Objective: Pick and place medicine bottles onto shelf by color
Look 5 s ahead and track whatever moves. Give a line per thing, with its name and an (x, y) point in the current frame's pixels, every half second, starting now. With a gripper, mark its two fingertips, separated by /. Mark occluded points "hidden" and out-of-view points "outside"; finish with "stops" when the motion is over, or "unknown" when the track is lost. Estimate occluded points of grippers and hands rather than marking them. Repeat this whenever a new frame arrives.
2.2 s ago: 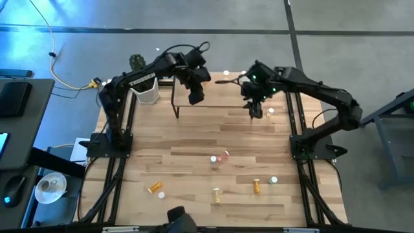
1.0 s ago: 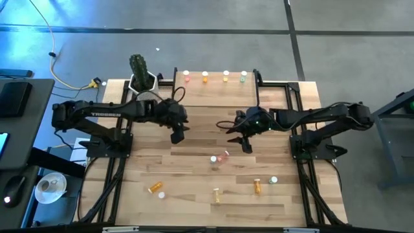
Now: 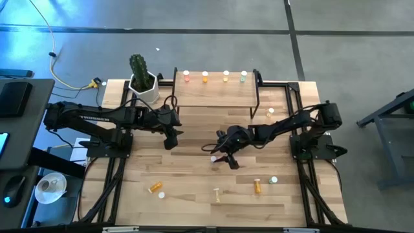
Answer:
green medicine bottle: (213, 161) (213, 161) (213, 161) (220, 137) (226, 113) (232, 100) (239, 93) (244, 88) stops
robot's right gripper: (213, 162)/(211, 154) (213, 163)/(210, 156) (213, 163)/(211, 158) (212, 159)/(211, 155) (220, 124)/(220, 119) (243, 82)/(245, 78) (245, 82)/(247, 79) (242, 88)/(244, 85) stops

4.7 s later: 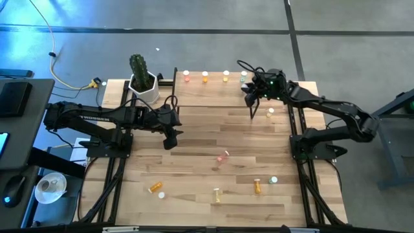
robot's left gripper: (182, 125)/(183, 132) (182, 125)/(183, 132) (182, 125)/(183, 132) (182, 125)/(183, 132) (182, 125)/(183, 132) (180, 126)/(182, 133) (174, 136)/(176, 142) (166, 149)/(167, 156) (157, 165)/(159, 172) (156, 182)/(158, 189) (158, 186)/(159, 193)
robot's right gripper: (241, 88)/(244, 85) (241, 88)/(243, 85) (240, 88)/(242, 86) (240, 88)/(243, 86) (240, 89)/(244, 85) (243, 88)/(247, 84) (242, 97)/(244, 92) (236, 107)/(238, 102) stops

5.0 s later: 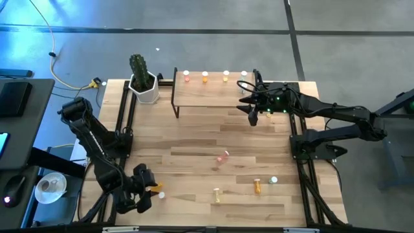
pink medicine bottle: (162, 195) (162, 195) (162, 195) (162, 195) (162, 195) (162, 194) (167, 187) (181, 170) hidden (182, 75) hidden
robot's left gripper: (158, 186)/(159, 193) (161, 187)/(162, 196) (162, 189)/(162, 199) (162, 188)/(164, 198) (163, 190)/(164, 199) (163, 191)/(164, 197) (168, 188)/(169, 193) (186, 157)/(186, 162) (191, 102)/(191, 107) (180, 66)/(182, 71) (182, 70)/(185, 75)

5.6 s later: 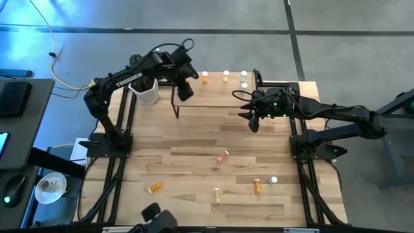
robot's left gripper: (186, 86)/(188, 90) (188, 84)/(190, 88) (187, 84)/(189, 88) (186, 84)/(188, 88) (185, 84)/(188, 89) (186, 83)/(188, 88) (186, 76)/(189, 82) (183, 71)/(186, 77) (190, 88)/(192, 94) (199, 106)/(200, 113) (202, 118)/(202, 125)
robot's right gripper: (238, 114)/(240, 108) (238, 114)/(240, 108) (238, 114)/(240, 108) (238, 114)/(240, 108) (238, 114)/(240, 108) (238, 114)/(240, 108) (238, 114)/(240, 108) (245, 102)/(249, 97) (261, 91)/(266, 87) (271, 96)/(276, 93) (273, 99)/(279, 98)

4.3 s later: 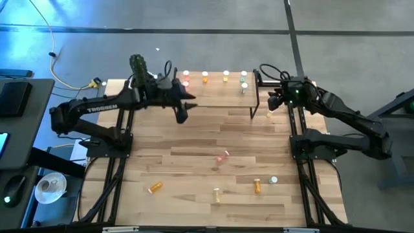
robot's left gripper: (196, 98)/(197, 104) (201, 116)/(201, 122) (201, 120)/(201, 127) (200, 122)/(200, 129) stops
robot's right gripper: (268, 93)/(274, 90) (272, 96)/(277, 94) (272, 102)/(278, 102) (269, 108)/(275, 109) (269, 109)/(275, 110) (269, 112)/(275, 112) (272, 114)/(278, 112) (276, 119)/(280, 116) stops

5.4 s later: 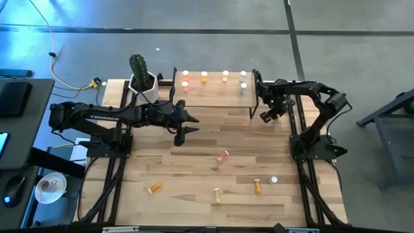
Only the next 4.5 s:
yellow medicine bottle: (278, 115) (278, 115) hidden hidden (262, 102) (238, 112) (218, 125) (210, 128) stops
robot's right gripper: (276, 119)/(280, 117) (279, 119)/(283, 117) (285, 111)/(288, 110) (276, 104)/(280, 103) (258, 107)/(259, 104) (234, 120)/(234, 116) (217, 130)/(216, 126) (208, 133)/(207, 129) (205, 133)/(204, 128) (205, 131)/(204, 126)

